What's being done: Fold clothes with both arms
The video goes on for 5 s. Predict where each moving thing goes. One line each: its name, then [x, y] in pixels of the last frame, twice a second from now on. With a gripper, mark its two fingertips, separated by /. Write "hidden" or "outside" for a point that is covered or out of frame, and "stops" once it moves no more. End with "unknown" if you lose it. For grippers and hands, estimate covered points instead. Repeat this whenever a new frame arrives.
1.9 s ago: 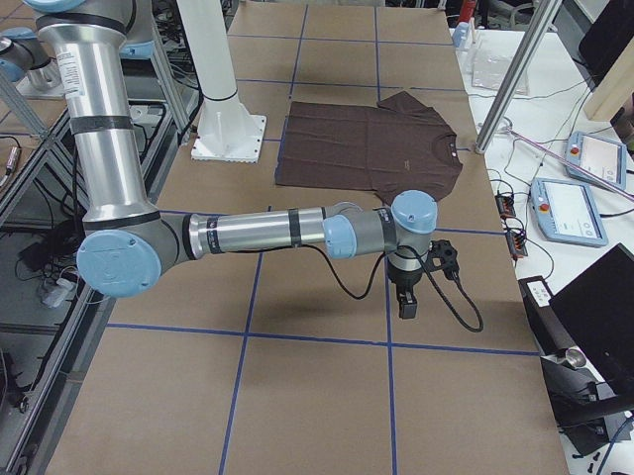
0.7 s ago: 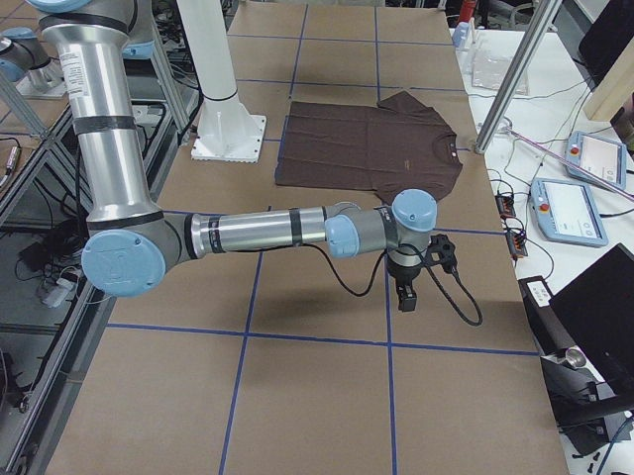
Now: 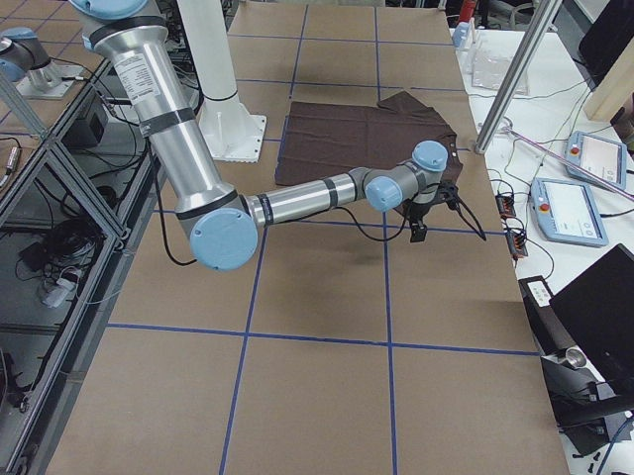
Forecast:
robot's left gripper: outside outside outside outside outside outside outside [382, 34]/[380, 40] [398, 70]/[400, 77] [405, 83]/[408, 90] [403, 88]/[406, 95]
robot's right gripper: [406, 216]/[413, 240] [415, 206]/[413, 226] [413, 211]/[409, 228] [412, 215]/[411, 222] [415, 200]/[415, 200] [416, 161]/[416, 162] [419, 148]/[417, 153] [421, 147]/[415, 168] [425, 173]/[419, 197] [422, 176]/[416, 200] [421, 177]/[415, 201]

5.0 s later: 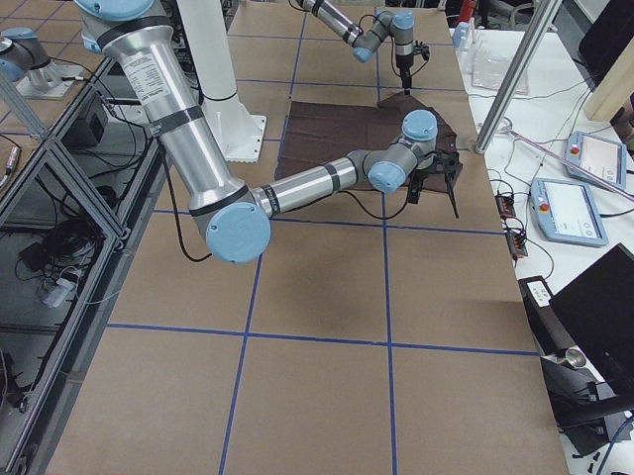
robot's left gripper: [404, 87]/[406, 94] [403, 89]/[405, 95] [403, 90]/[404, 95] [403, 92]/[404, 95] [409, 96]/[409, 96] [406, 117]/[406, 117] [398, 123]/[402, 127] [366, 110]/[370, 113] [357, 105]/[360, 107] stops
robot's right gripper: [421, 177]/[415, 201] [421, 176]/[415, 201] [420, 176]/[414, 201] [420, 177]/[414, 201] [420, 177]/[414, 201] [420, 177]/[414, 202] [406, 164]/[398, 187] [349, 144]/[336, 163] [306, 157]/[293, 172] [290, 174]/[279, 185] [281, 180]/[271, 190]

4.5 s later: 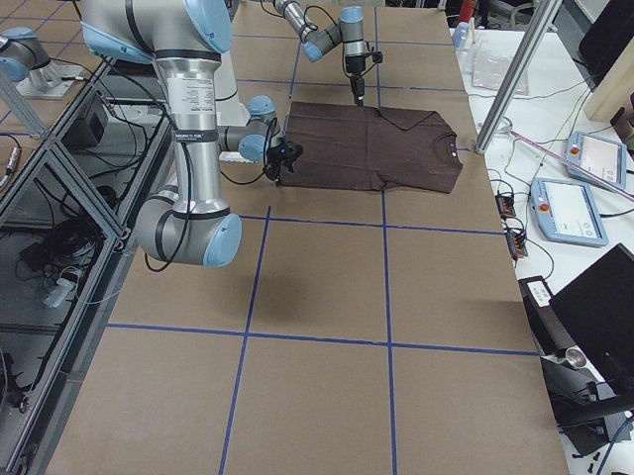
robot's left gripper: [357, 105]/[360, 107] [357, 104]/[360, 107] [357, 104]/[360, 106] [348, 98]/[351, 100] [307, 97]/[310, 101] [293, 101]/[295, 107] [292, 102]/[295, 107] [294, 105]/[294, 105] [287, 97]/[287, 97] [287, 96]/[287, 96] [340, 93]/[340, 93]
robot's right gripper: [289, 175]/[278, 186] [281, 180]/[271, 190] [275, 184]/[274, 185] [278, 181]/[278, 181] [281, 173]/[281, 173] [281, 173]/[281, 173] [281, 173]/[281, 173] [281, 173]/[281, 173] [277, 171]/[277, 171] [275, 170]/[275, 170] [330, 169]/[330, 169]

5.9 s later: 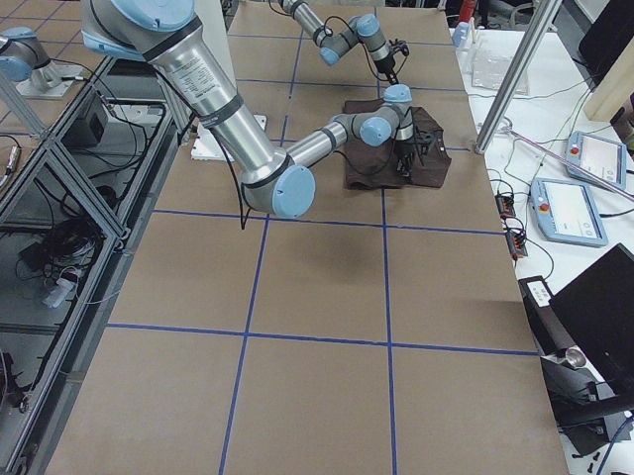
dark brown T-shirt: [393, 144] [395, 144] [397, 144] [398, 145] [398, 145] [398, 145] [398, 145] [398, 145] [376, 152] [332, 166] [325, 168]
robot's left gripper: [401, 95]/[401, 95] [405, 97]/[406, 98] [404, 95]/[407, 99] [402, 92]/[405, 95] [400, 91]/[404, 94] [400, 91]/[403, 94] [400, 91]/[403, 94] [400, 91]/[403, 94] [400, 89]/[404, 92] [384, 87]/[387, 88] [345, 90]/[349, 89]
robot's right gripper: [412, 180]/[412, 180] [424, 179]/[424, 179] [427, 174]/[426, 176] [410, 171]/[405, 181] [369, 176]/[359, 188] [359, 177]/[349, 190] [361, 183]/[355, 190] [360, 184]/[359, 184] [324, 173]/[324, 173] [260, 161]/[260, 162] [293, 147]/[282, 163]

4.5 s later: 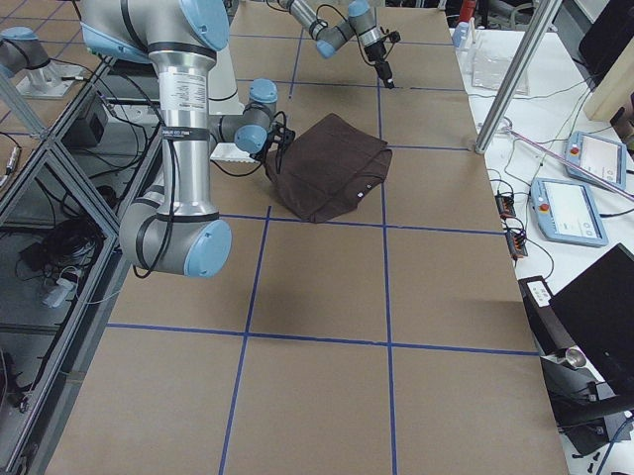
dark brown T-shirt: [329, 167] [325, 168] [322, 169] [322, 169] [324, 168] [326, 167] [338, 161] [351, 155] [362, 150] [369, 147] [369, 147]
robot's left gripper: [381, 87]/[384, 87] [342, 91]/[347, 91] [320, 110]/[325, 113] [318, 115]/[323, 120] [324, 118]/[328, 123] [332, 118]/[333, 119] [344, 111]/[344, 112] [393, 105]/[393, 105] [422, 108]/[422, 109] [414, 102]/[419, 104] [411, 101]/[416, 104]
robot's right gripper: [260, 160]/[258, 162] [298, 147]/[285, 164] [346, 157]/[334, 176] [352, 160]/[340, 179] [352, 162]/[340, 181] [353, 162]/[340, 181] [356, 159]/[344, 178] [360, 152]/[348, 173] [360, 143]/[348, 162] [328, 144]/[315, 160] [314, 155]/[303, 166]

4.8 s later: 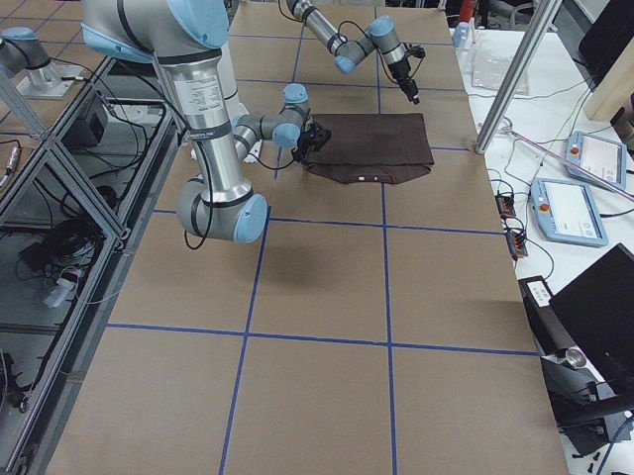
dark brown T-shirt: [369, 147] [369, 147] [369, 147] [369, 147] [369, 147] [367, 148] [367, 148] [367, 148] [367, 148] [362, 148] [352, 148]
robot's left gripper: [412, 101]/[417, 103] [411, 101]/[416, 104] [411, 101]/[416, 104] [410, 101]/[416, 104] [403, 102]/[408, 104] [354, 99]/[360, 100] [312, 110]/[317, 112] [304, 114]/[309, 117] [304, 116]/[309, 119] [305, 117]/[308, 120] [305, 111]/[305, 111]
robot's right gripper: [316, 152]/[304, 165] [314, 157]/[304, 167] [313, 161]/[305, 169] [309, 165]/[308, 165] [310, 160]/[310, 160] [308, 157]/[308, 157] stops

